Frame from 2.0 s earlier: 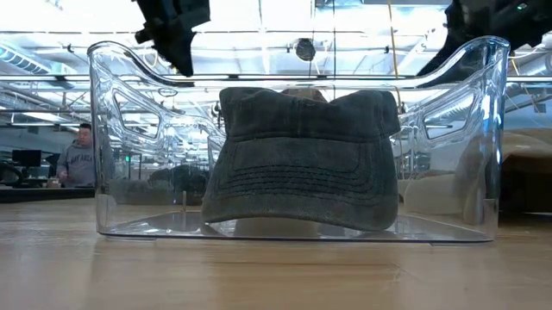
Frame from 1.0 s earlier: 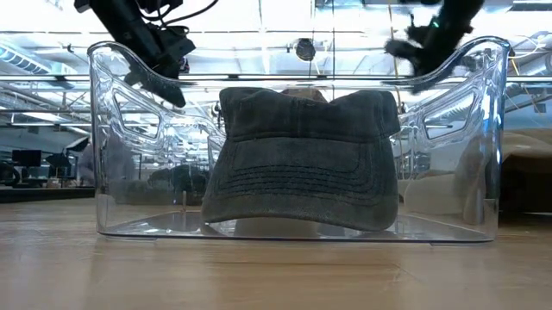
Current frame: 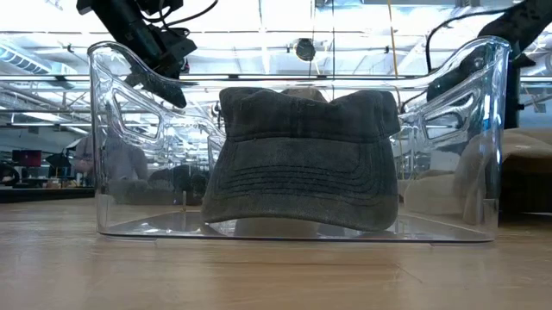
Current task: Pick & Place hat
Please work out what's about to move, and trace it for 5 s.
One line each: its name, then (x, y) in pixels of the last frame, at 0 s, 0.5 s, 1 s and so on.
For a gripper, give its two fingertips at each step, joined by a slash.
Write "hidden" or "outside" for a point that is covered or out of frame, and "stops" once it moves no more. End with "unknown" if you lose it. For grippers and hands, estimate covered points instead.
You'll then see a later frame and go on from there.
tan baseball cap: (436, 186) (436, 186) (430, 183) (419, 176) (380, 122) (329, 74) (290, 54) (281, 68) (285, 94) (290, 117) (296, 128)
robot's left gripper: (187, 106)/(187, 106) (188, 106)/(188, 106) (188, 107)/(188, 106) (188, 107)/(189, 106) (197, 99)/(197, 99) (198, 99)/(198, 99) (192, 80)/(192, 80) stops
robot's right gripper: (482, 188)/(516, 186) (447, 193)/(475, 199) (438, 192)/(441, 193) (416, 166)/(416, 167) (379, 88)/(379, 88) (346, 35)/(346, 35) (299, 15)/(299, 15) (333, 85)/(333, 85) (304, 79)/(304, 79) (320, 103)/(320, 103) (317, 101)/(317, 101)

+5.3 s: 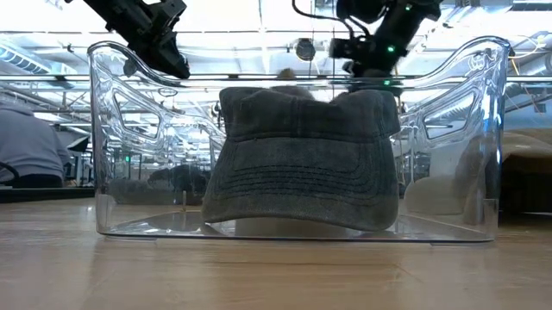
tan baseball cap: (300, 134) (290, 147) (290, 150) (290, 152) (290, 152) (290, 152) (290, 152) (290, 152) (290, 152) (290, 151) (292, 147)
dark gray baseball cap: (160, 185) (160, 185) (160, 185) (160, 185) (160, 185) (160, 185) (160, 185) (159, 185) (154, 178) (170, 136) (218, 69)
robot's left gripper: (190, 77)/(191, 77) (191, 77)/(191, 77) (190, 78)/(190, 77) (192, 76)/(192, 76) (192, 76)/(199, 69) (197, 112)/(212, 98) (170, 151)/(177, 150) (173, 186)/(174, 187) (156, 178)/(156, 178) (168, 111)/(168, 111) (199, 50)/(199, 50)
robot's right gripper: (341, 120)/(341, 120) (323, 110)/(323, 110) (325, 108)/(327, 108) (344, 55)/(354, 61) (376, 59)/(386, 67) (390, 99)/(401, 106) (397, 96)/(408, 106) (395, 86)/(406, 97) (393, 83)/(403, 95) (393, 82)/(402, 95) (386, 81)/(388, 100)

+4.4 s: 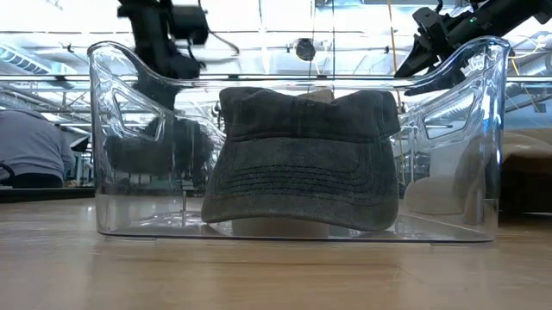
dark gray baseball cap: (160, 149) (209, 82) (254, 25) (279, 10) (281, 3) (271, 8) (272, 6) (279, 6) (291, 6) (311, 8) (329, 6)
robot's left gripper: (169, 124)/(169, 124) (187, 65)/(187, 65) outside outside outside outside outside outside outside outside outside
robot's right gripper: (393, 83)/(403, 95) (387, 90)/(392, 106) (384, 22)/(378, 46) outside/(359, 18) outside/(335, 13) outside/(301, 14) (296, 13)/(304, 48) outside outside outside outside

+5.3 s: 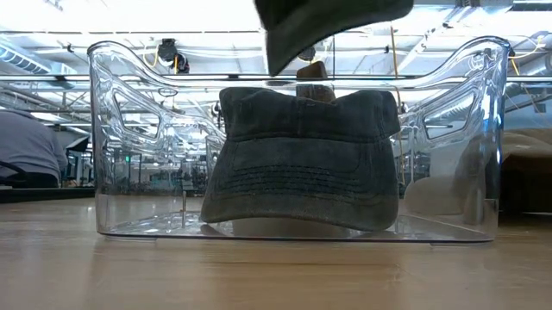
dark gray baseball cap: (331, 7) (309, 49) (293, 84) (298, 96) (302, 108) (304, 113) stops
dark gray baseball cap: (303, 158) (304, 159) (306, 160) (310, 161) (315, 161) stops
clear plastic bin: (298, 146) (298, 146) (299, 147) (304, 147) (309, 148) stops
robot's left gripper: outside outside outside outside outside outside outside outside (265, 46)/(270, 36) (277, 34)/(277, 26) (293, 64)/(293, 56)
robot's right gripper: outside outside (292, 63)/(291, 67) (308, 72)/(308, 89) (352, 34)/(346, 71) outside/(375, 21) (416, 29)/(416, 29) (445, 52)/(445, 53) (427, 60)/(427, 60) (374, 31)/(374, 31) (414, 60)/(414, 60)

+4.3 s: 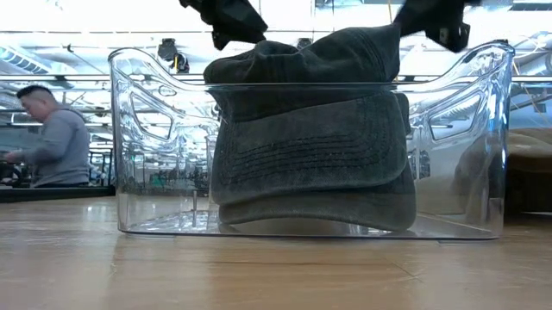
robot's left gripper: (266, 41)/(267, 31) (290, 59)/(290, 52) (301, 64)/(303, 52) (312, 75)/(316, 70) (292, 36)/(292, 36) (252, 93)/(252, 93) (236, 121)/(237, 121) (236, 106)/(242, 104) (230, 73)/(237, 69) (233, 69)/(238, 63) (234, 67)/(238, 61)
robot's right gripper: (384, 44)/(384, 44) (397, 49)/(397, 49) (428, 64)/(428, 64) (430, 58)/(430, 58) (433, 75)/(433, 75) (428, 78)/(428, 78) (425, 76)/(425, 76) (442, 78)/(442, 78) (464, 58)/(464, 58) outside outside

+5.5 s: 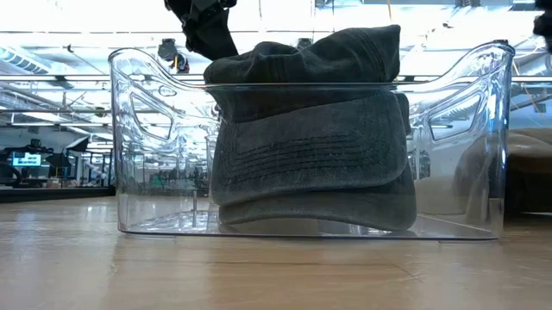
tan baseball cap: (499, 175) (499, 175) (494, 176) (494, 176) (494, 176) (487, 177) (471, 176) (450, 175) (466, 131) (409, 50) (341, 41)
robot's right gripper: outside outside (500, 148)/(547, 168) (475, 139)/(517, 167) (477, 168)/(521, 197) (444, 156)/(476, 179) (448, 148)/(474, 156) (426, 171)/(426, 171) (424, 84)/(424, 84) (385, 14)/(385, 14) outside

